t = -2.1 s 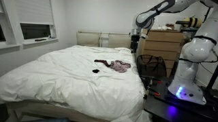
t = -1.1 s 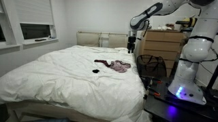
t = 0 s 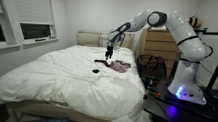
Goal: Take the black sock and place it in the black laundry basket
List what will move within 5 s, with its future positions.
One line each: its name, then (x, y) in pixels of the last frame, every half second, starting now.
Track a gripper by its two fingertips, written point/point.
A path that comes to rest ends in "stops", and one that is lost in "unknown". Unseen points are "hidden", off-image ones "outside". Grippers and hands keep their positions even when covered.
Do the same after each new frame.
black sock: (96, 71) (96, 71) (96, 71) (96, 71) (96, 71) (96, 71) (96, 71) (96, 71) (96, 71) (96, 68) (97, 59)
gripper: (110, 58)/(107, 60) (104, 61)/(101, 62) (101, 64)/(99, 66) (100, 67)/(97, 69) (99, 69)/(96, 71) (98, 68)/(95, 70) (98, 69)/(95, 71) (97, 70)/(96, 70) (97, 70)/(97, 70) (96, 66)/(96, 66) (96, 56)/(96, 56)

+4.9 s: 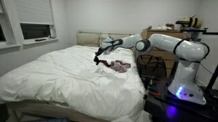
black sock: (96, 60) (100, 53) (105, 49) (113, 47) (122, 47) (130, 46) (136, 43) (142, 40) (147, 38) (153, 38) (153, 44)
gripper: (96, 57)/(96, 57) (99, 49)/(99, 49) (105, 45)/(105, 45) (111, 43)/(111, 43) (120, 43)/(120, 43) (130, 43)/(130, 43) (136, 42)/(136, 42) (140, 37)/(140, 37) (147, 34)/(147, 34) (153, 35)/(153, 35) (153, 40)/(153, 40)

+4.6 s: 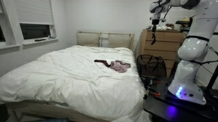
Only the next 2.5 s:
black sock: (154, 39) (153, 45) hidden hidden hidden hidden
gripper: (153, 36)/(153, 36) (153, 42)/(153, 42) (154, 47)/(154, 47) (155, 48)/(155, 48) (154, 47)/(153, 47) (147, 46)/(146, 47)

